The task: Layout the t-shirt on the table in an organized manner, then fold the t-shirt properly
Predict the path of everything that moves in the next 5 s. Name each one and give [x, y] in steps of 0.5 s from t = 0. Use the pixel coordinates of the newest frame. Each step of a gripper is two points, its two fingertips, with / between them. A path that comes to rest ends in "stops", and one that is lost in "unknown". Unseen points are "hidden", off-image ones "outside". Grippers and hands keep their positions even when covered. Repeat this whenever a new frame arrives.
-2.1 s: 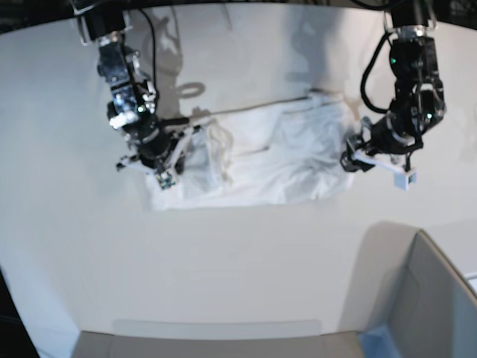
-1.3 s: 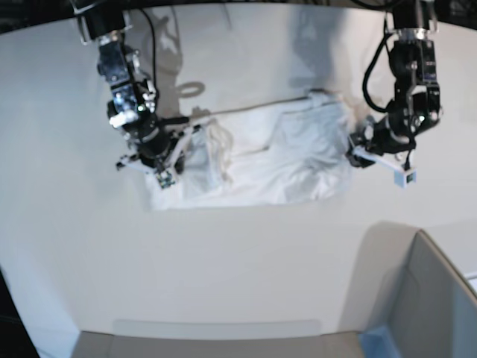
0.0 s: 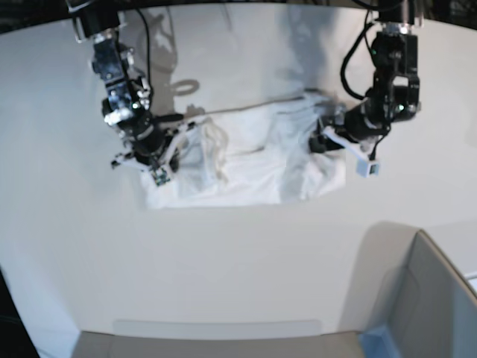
white t-shirt: [244, 154] [254, 156] [283, 164] [285, 170] [266, 175] [248, 176] [240, 175] [232, 175] [223, 177] stops
robot's left gripper: [322, 143]/[304, 144] [313, 141]/[304, 142] [341, 149]/[339, 149] [355, 181]/[352, 182] [307, 182]/[304, 182] [264, 196]/[261, 196] [237, 190]/[235, 189] [220, 190]/[214, 191] [218, 191]/[211, 193] [219, 187]/[211, 189] [214, 195]/[198, 199]
robot's right gripper: [165, 169]/[161, 170] [164, 169]/[160, 170] [176, 172]/[172, 174] [184, 180]/[180, 182] [164, 171]/[160, 172] [163, 173]/[160, 173] [164, 172]/[160, 173] stops

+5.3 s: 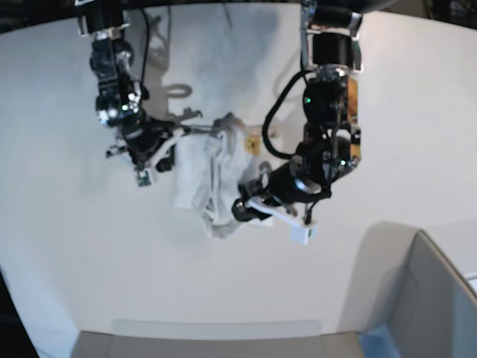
white t-shirt: [224, 175] [223, 176] [222, 176] [222, 175] [222, 175] [222, 175] [218, 177] [206, 178] [204, 178] [205, 178] [212, 188]
robot's left gripper: [238, 208]/[228, 211] [201, 178]/[191, 180] [173, 175]/[162, 175] [228, 195]/[218, 196] [235, 183]/[235, 183] [212, 172]/[212, 172] [174, 194]/[173, 194] [134, 161]/[133, 161] [151, 204]/[151, 204] [219, 166]/[218, 166] [236, 174]/[235, 174]
robot's right gripper: [158, 169]/[154, 169] [114, 189]/[110, 188] [104, 189]/[100, 189] [104, 191]/[100, 191] [105, 191]/[101, 191] [105, 191]/[101, 190] [104, 187]/[100, 187] [101, 189]/[97, 188] [109, 217]/[105, 216] [179, 192]/[179, 192] [143, 182]/[143, 182]

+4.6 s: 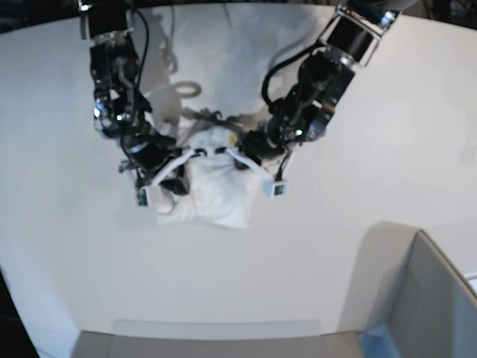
white t-shirt: [206, 178] [213, 190] [222, 195] [223, 186] [223, 186] [223, 186] [234, 184] [232, 183] stops
robot's left gripper: [226, 161]/[226, 161] [236, 179]/[235, 180] [266, 187]/[266, 187] [232, 166]/[232, 166] [288, 201]/[288, 201] [295, 190]/[294, 190] [261, 164]/[261, 164] [225, 128]/[225, 128] [270, 167]/[270, 167] [254, 199]/[253, 199] [249, 202]/[249, 202]
robot's right gripper: [179, 193]/[179, 193] [149, 179]/[149, 179] [164, 190]/[164, 190] [157, 239]/[156, 239] [133, 191]/[133, 191] [141, 191]/[140, 191] [178, 203]/[178, 203] [193, 241]/[193, 241] [178, 203]/[178, 203] [197, 203]/[196, 204] [199, 214]/[199, 214]

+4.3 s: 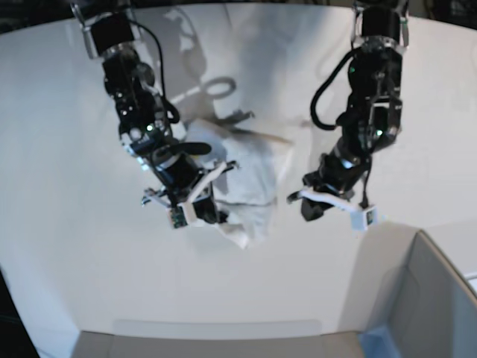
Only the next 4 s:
robot's left gripper: [284, 213]/[284, 213] [255, 175]/[254, 175] [312, 207]/[312, 207] [385, 165]/[385, 165] [430, 92]/[430, 92] [440, 18]/[440, 19] outside outside outside
robot's right gripper: [207, 221]/[206, 221] [190, 205]/[190, 205] [184, 207]/[183, 208] [162, 153]/[162, 154] [139, 62]/[139, 62] [127, 13]/[127, 13] outside outside outside

